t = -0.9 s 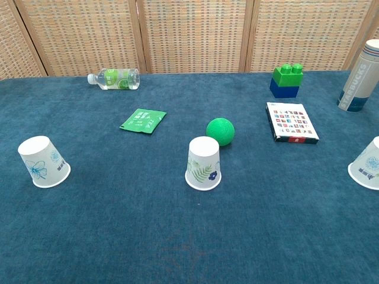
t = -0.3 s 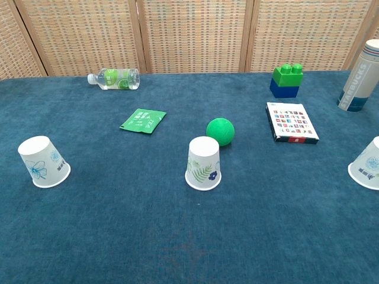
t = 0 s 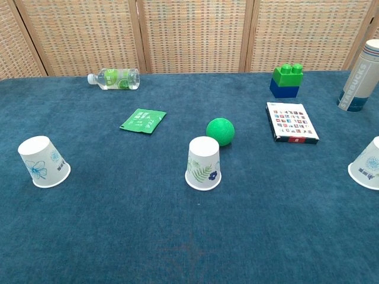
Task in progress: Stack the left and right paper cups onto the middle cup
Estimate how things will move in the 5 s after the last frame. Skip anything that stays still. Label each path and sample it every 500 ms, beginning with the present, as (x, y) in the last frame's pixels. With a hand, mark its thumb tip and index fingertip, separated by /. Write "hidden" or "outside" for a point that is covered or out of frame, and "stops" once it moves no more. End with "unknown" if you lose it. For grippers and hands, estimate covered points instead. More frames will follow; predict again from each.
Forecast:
white paper cup with blue flowers: (372, 164) (372, 164) (373, 165) (365, 152) (304, 108) (240, 115) (217, 126) (207, 136) (204, 159) stops
right robot hand: outside (378, 163)/(366, 117) (378, 166)/(374, 141) (378, 154)/(369, 128) (316, 110)/(302, 81) (247, 115)/(230, 87) (220, 127)/(205, 100) (217, 142)/(189, 99) (230, 133)/(194, 66) (343, 127)/(306, 43) outside

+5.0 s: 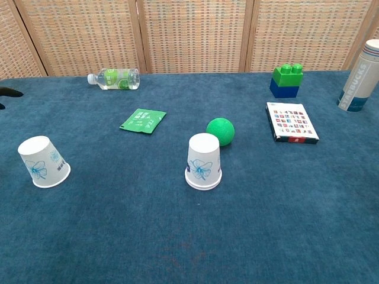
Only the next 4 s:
white paper cup with blue flowers: (44, 162) (47, 159) (49, 151) (73, 117) (146, 100) (188, 114) (199, 128) (205, 148) (204, 156)
left robot hand: (0, 154)/(23, 94) (25, 158)/(44, 120) (40, 154)/(56, 128) (62, 120)/(80, 93) (135, 103)/(158, 75) (180, 116)/(204, 89) (190, 127)/(217, 94) (177, 126)/(216, 60) (124, 101)/(151, 24)

